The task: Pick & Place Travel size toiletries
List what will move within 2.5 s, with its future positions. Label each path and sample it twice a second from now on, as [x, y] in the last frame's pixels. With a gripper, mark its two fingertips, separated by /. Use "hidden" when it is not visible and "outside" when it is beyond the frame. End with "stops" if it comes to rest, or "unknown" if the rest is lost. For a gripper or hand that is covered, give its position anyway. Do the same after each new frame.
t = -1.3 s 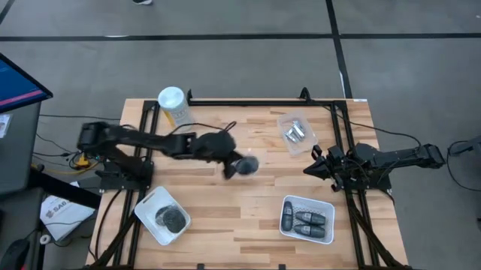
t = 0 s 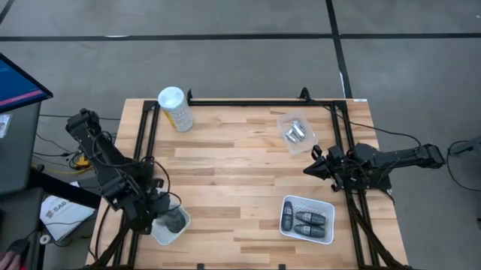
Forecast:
robot's left gripper: [164, 209]/[163, 210] [178, 200]/[176, 210] [167, 180]/[167, 180] [170, 202]/[170, 203] [165, 213]/[165, 213] [167, 214]/[167, 214]

